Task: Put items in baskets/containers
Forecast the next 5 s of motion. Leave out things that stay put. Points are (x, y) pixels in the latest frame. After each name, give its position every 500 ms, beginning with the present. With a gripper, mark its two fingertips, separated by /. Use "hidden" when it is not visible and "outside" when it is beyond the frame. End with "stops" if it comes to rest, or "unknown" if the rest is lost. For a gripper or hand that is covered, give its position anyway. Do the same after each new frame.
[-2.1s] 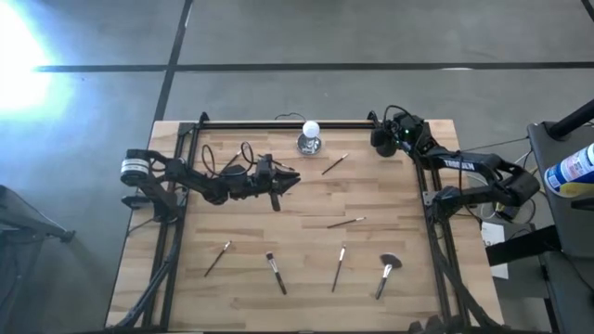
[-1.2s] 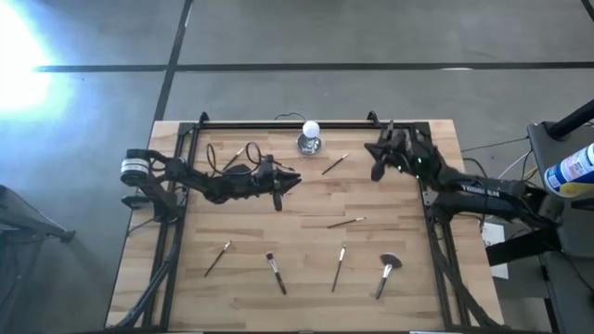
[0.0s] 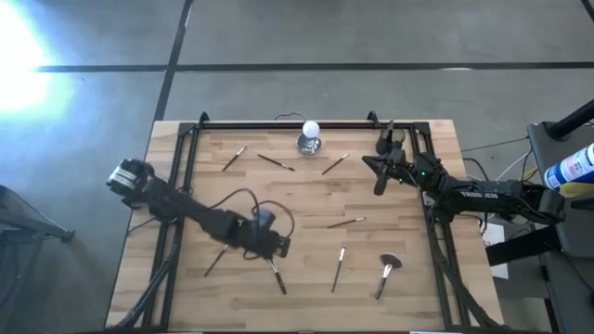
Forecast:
thick makeup brush: (276, 273) (276, 273) (276, 273) (277, 273) (278, 276) (278, 276) (281, 271) (298, 244) (315, 217) (325, 202) (325, 203)
robot's left gripper: (280, 240)/(281, 240) (269, 261)/(277, 261) (264, 253)/(273, 252) (267, 252)/(270, 251) (268, 259)/(270, 259) (277, 265)/(287, 266) (275, 260)/(278, 261) (276, 224)/(278, 225) (300, 200)/(300, 200) (303, 197)/(303, 197) (302, 203)/(303, 206)
robot's right gripper: (362, 158)/(362, 158) (362, 158)/(362, 158) (362, 159)/(362, 159) (362, 159)/(362, 159) (362, 159)/(362, 159) (362, 159)/(362, 159) (362, 159)/(362, 159) (362, 159)/(362, 159) (358, 165)/(358, 165) (346, 179)/(346, 176) (341, 196)/(339, 187)

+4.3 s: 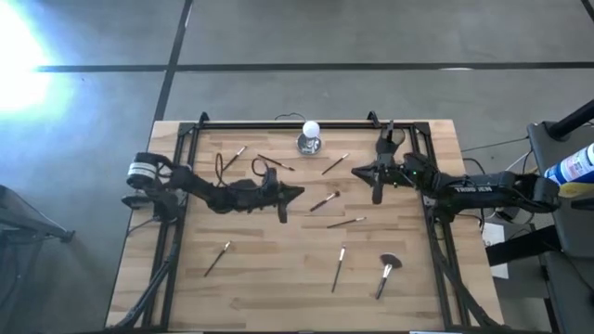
thick makeup brush: (325, 201) (325, 203) (325, 204) (319, 202) (313, 201) (310, 202) (307, 201) (303, 196) (296, 183) (291, 171) (295, 163)
robot's left gripper: (305, 190)/(305, 190) (303, 203)/(304, 205) (301, 207)/(303, 211) (297, 214)/(299, 217) (296, 210)/(299, 213) (299, 209)/(302, 212) (297, 211)/(300, 214) (298, 209)/(299, 211) (299, 185)/(299, 187) (287, 178)/(288, 180) (299, 170)/(299, 172)
robot's right gripper: (351, 172)/(351, 171) (346, 193)/(346, 186) (336, 195)/(334, 187) (332, 189)/(332, 189) (325, 195)/(325, 195) (322, 194)/(322, 194) (318, 193)/(318, 193) (323, 184)/(323, 182) (334, 183)/(334, 176) (329, 178)/(329, 177) (319, 175)/(319, 173)

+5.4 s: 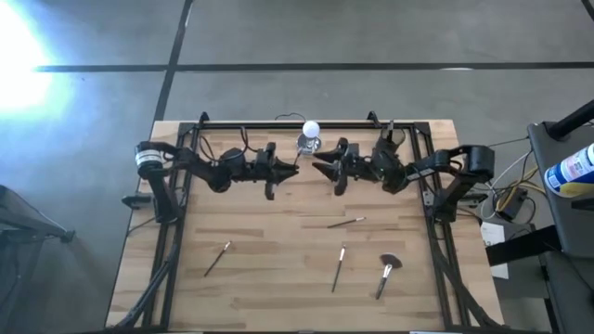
thick makeup brush: (296, 161) (300, 161) hidden hidden hidden hidden hidden hidden (394, 135) stops
robot's left gripper: (298, 168)/(298, 170) (302, 168)/(302, 170) (305, 165)/(305, 168) (300, 160)/(301, 168) (299, 160)/(300, 168) (299, 160)/(300, 168) (299, 160)/(300, 169) (298, 160)/(298, 162) (280, 167)/(280, 167) (287, 169)/(289, 172) (291, 166)/(292, 171)
robot's right gripper: (313, 163)/(314, 155) (300, 156)/(301, 148) (300, 153)/(300, 151) (331, 133)/(331, 133) (383, 113)/(384, 113) (388, 121)/(388, 121) (386, 123)/(391, 121) (372, 134)/(373, 133) (361, 149)/(361, 149) stops

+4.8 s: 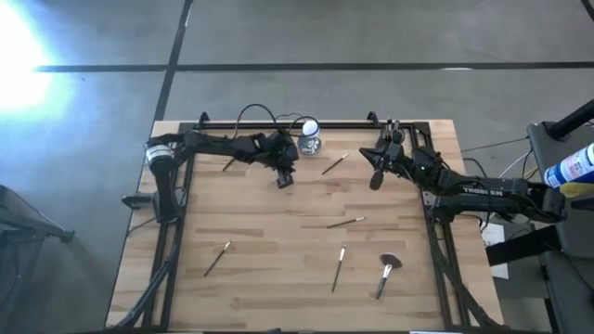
thin black makeup brush: (276, 162) (281, 163) (286, 164) (291, 164) (292, 168) (296, 166) (296, 165) hidden hidden hidden hidden
robot's left gripper: (293, 166)/(294, 171) (291, 168)/(292, 173) (293, 164)/(293, 164) (300, 156)/(300, 156) (302, 154)/(302, 154) (302, 155)/(302, 155) (302, 154)/(302, 154) (301, 153)/(301, 153) (296, 157)/(296, 160) stops
robot's right gripper: (360, 150)/(360, 150) (360, 150)/(360, 150) (360, 150)/(360, 150) (358, 153)/(358, 153) (341, 161)/(341, 161) (311, 165)/(312, 158) (298, 162)/(299, 155) (298, 160)/(298, 160) (344, 133)/(344, 133) (391, 110)/(392, 110) (387, 120)/(388, 120)

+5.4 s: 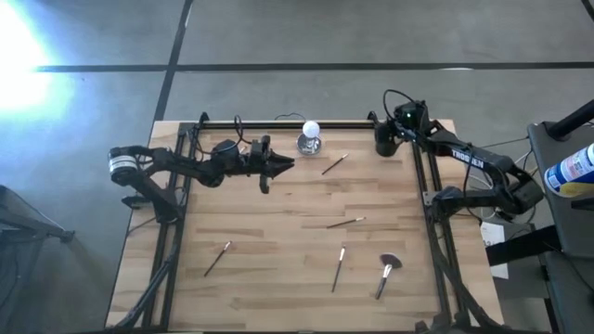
thin silver-tipped makeup brush: (346, 223) (346, 223) (346, 223) (349, 221) (356, 218) (324, 215) (303, 211) (295, 205) (291, 198) (296, 186) (303, 173)
robot's left gripper: (294, 161)/(294, 164) (294, 163)/(294, 166) (294, 176)/(294, 176) (294, 194)/(294, 194) (293, 196)/(293, 196) (292, 202)/(293, 207) (291, 209)/(291, 214) (286, 216)/(286, 219) (288, 210)/(288, 211) (295, 189)/(295, 190) (308, 181)/(308, 182)
robot's right gripper: (385, 123)/(388, 122) (383, 132)/(383, 132) (365, 197)/(366, 196) (364, 219)/(365, 213) (363, 220)/(363, 219) (341, 211)/(341, 211) (318, 206)/(318, 206) (311, 202)/(311, 202) (323, 192)/(323, 188) (328, 177)/(330, 167) (312, 169)/(313, 159)

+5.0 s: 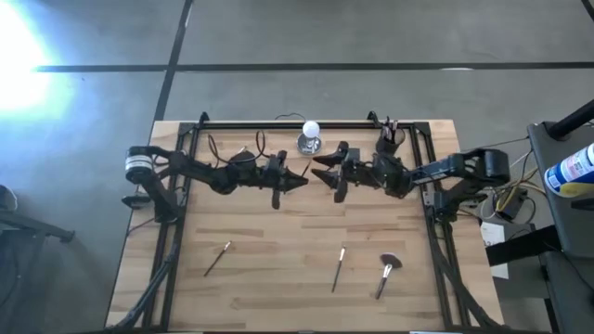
thin silver-tipped makeup brush: (303, 173) (304, 172) (305, 172) (335, 154) hidden hidden hidden hidden (388, 132) stops
robot's left gripper: (308, 181)/(308, 182) (308, 179)/(308, 180) (308, 177)/(308, 181) (305, 177)/(306, 182) (304, 174)/(304, 179) (304, 174)/(304, 179) (304, 174)/(304, 179) (304, 174)/(304, 179) (304, 174)/(304, 179) (302, 188)/(302, 189) (281, 217)/(281, 217)
robot's right gripper: (312, 169)/(313, 159) (303, 163)/(303, 161) (307, 161)/(307, 161) (332, 147)/(332, 147) (389, 120)/(389, 120) (394, 116)/(394, 115) (387, 123)/(388, 122) (387, 120)/(393, 119) (374, 134)/(374, 134) (365, 147)/(365, 147) (365, 148)/(365, 148)

